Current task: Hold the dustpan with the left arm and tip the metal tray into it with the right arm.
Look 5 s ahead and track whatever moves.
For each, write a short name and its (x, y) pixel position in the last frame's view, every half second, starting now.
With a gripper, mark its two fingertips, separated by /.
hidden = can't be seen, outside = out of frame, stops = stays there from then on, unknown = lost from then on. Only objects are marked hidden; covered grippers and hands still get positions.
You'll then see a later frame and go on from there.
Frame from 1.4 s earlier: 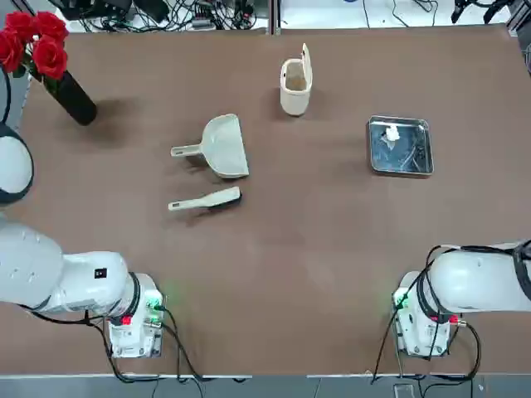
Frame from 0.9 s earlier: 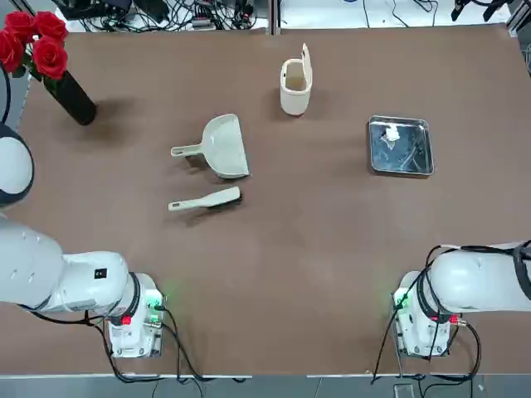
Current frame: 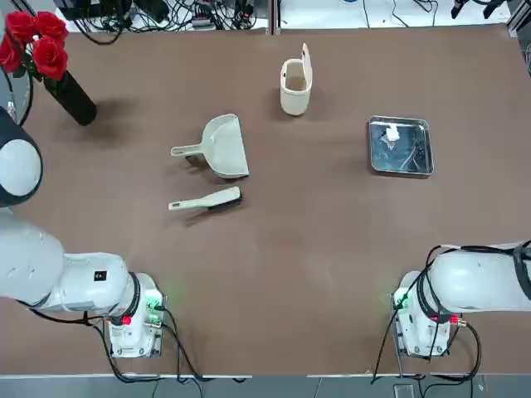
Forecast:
left gripper: outside outside outside (176, 122)/(172, 101) (178, 146)/(175, 126) (178, 155)/(176, 136) (178, 161)/(176, 141) (177, 165)/(176, 146) (177, 164)/(176, 147) (177, 161)/(176, 150) (177, 158)/(177, 149)
right gripper: (454, 18)/(486, 18) (457, 19)/(490, 19) (460, 19)/(493, 21) (462, 22)/(495, 24) (459, 32)/(488, 35) (452, 55)/(479, 59) (445, 82)/(469, 85) (438, 107)/(458, 111) (428, 131)/(439, 134) (421, 141)/(431, 146) (418, 145)/(428, 149)

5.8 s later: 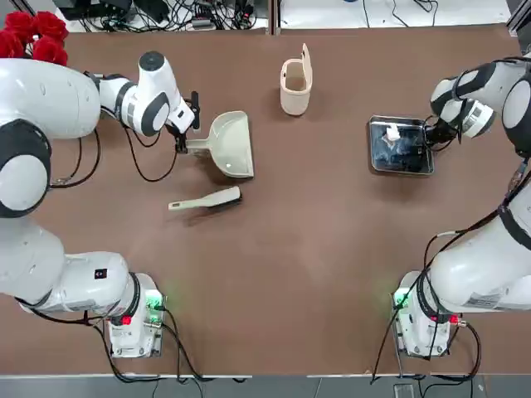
pale green dustpan: (224, 144) (241, 147) (259, 153) (275, 157) (282, 157) (288, 157) stops
metal tray: (401, 146) (396, 142) (387, 123) (376, 111) (351, 123) (335, 132) (331, 135) (328, 137) stops
crumpled white paper: (392, 133) (387, 130) (378, 112) (364, 101) (329, 115) (307, 124) (305, 126) (302, 134) (299, 149) (295, 165) (291, 172)
left gripper: (183, 153)/(182, 143) (198, 154)/(197, 144) (217, 163)/(216, 153) (234, 170)/(233, 160) (244, 171)/(242, 161) (250, 171)/(249, 161) stops
right gripper: (417, 144)/(426, 148) (416, 138)/(423, 142) (412, 118)/(419, 122) (403, 103)/(410, 107) (375, 103)/(381, 107) (353, 104)/(359, 109) (341, 107)/(347, 111) (332, 110)/(338, 114) (327, 112)/(334, 116) (323, 115)/(330, 119) (322, 115)/(329, 119)

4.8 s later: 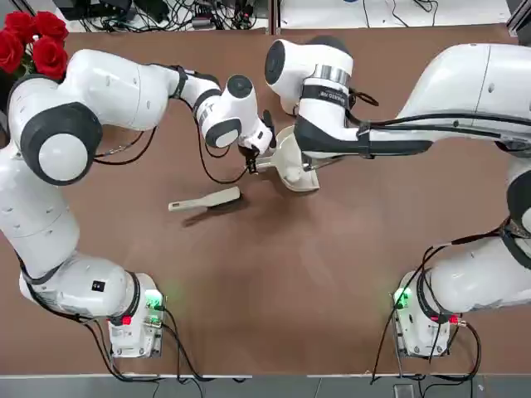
pale green dustpan: (289, 159) (289, 157) (287, 154) (283, 148) (273, 128) (259, 88) (247, 40) (249, 34) (254, 41) stops
metal tray: (325, 135) (328, 135) (340, 119) (360, 84) (389, 64) (407, 84) (414, 122) (410, 140) (405, 150) (406, 154) (404, 156)
crumpled white paper: (293, 174) (288, 169) (285, 164) (281, 158) (271, 140) (257, 102) (244, 56) (248, 50) (255, 61) (256, 64) (261, 67)
left gripper: (253, 172)/(251, 163) (253, 171)/(251, 161) (251, 168)/(250, 158) (247, 160)/(246, 151) (234, 142)/(232, 131) (216, 106)/(214, 95) (200, 65)/(197, 54) (206, 57)/(203, 45) (219, 60)/(218, 49) (220, 58)/(219, 47) (224, 55)/(224, 45)
right gripper: (320, 116)/(327, 120) (325, 113)/(332, 117) (346, 90)/(353, 95) (380, 53)/(386, 57) (419, 39)/(426, 44) (439, 64)/(445, 69) (442, 105)/(449, 110) (436, 128)/(443, 132) (430, 145)/(437, 148) stops

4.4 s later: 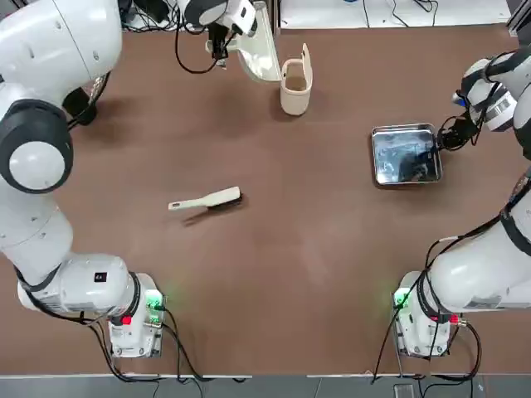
pale green dustpan: (253, 43) (255, 44) (257, 44) (260, 39) (266, 38) (270, 40) (271, 45) (271, 51) (270, 49) (268, 43) (271, 33)
crumpled white paper: (255, 64) (260, 67) (266, 69) (271, 63) (277, 62) (281, 63) (283, 69) (284, 76) (283, 74) (281, 68) (284, 57)
left gripper: (219, 58)/(218, 47) (224, 56)/(223, 46) (228, 53)/(228, 44) (233, 47)/(233, 38) (242, 49)/(242, 40) (248, 52)/(248, 43) (250, 55)/(249, 46) (250, 60)/(249, 51) (248, 58)/(247, 49) (245, 53)/(244, 43) (249, 45)/(249, 36)
right gripper: (431, 146)/(438, 150) (430, 146)/(437, 150) (428, 145)/(436, 151) (433, 128)/(447, 133) (446, 101)/(464, 107) (460, 70)/(483, 77) (464, 38)/(495, 41) (471, 21)/(505, 23) (476, 15)/(509, 18) (479, 12)/(510, 17) (485, 10)/(514, 19)

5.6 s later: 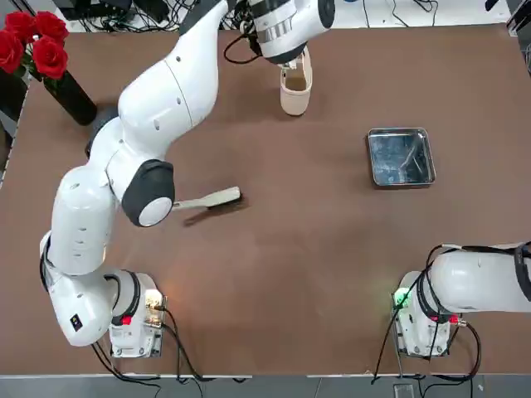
pale green dustpan: (283, 36) (284, 40) (279, 38) (266, 32) (249, 27) (239, 48) (231, 83) (224, 118) (219, 138) (218, 144) (218, 147)
left gripper: (259, 46)/(256, 36) (261, 50)/(258, 41) (256, 51)/(253, 42) (241, 43)/(241, 34) (212, 34)/(212, 24) (197, 56)/(197, 44) (189, 85)/(189, 75) (180, 115)/(181, 105) (174, 133)/(176, 124) (174, 141)/(175, 131) (174, 145)/(176, 136)
right gripper: (488, 10)/(517, 20) (483, 14)/(514, 19) (479, 17)/(512, 21) (471, 23)/(505, 26) (464, 26)/(497, 28) (461, 24)/(495, 25) (458, 23)/(492, 23) stops

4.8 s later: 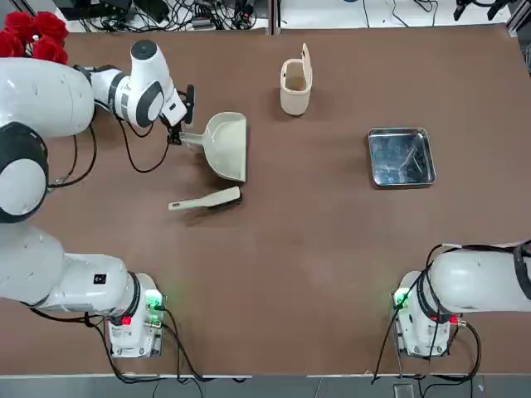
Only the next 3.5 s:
left gripper: (174, 144)/(176, 134) (173, 147)/(175, 138) (174, 153)/(174, 136) (171, 131)/(167, 111) (149, 85)/(125, 73) outside outside outside

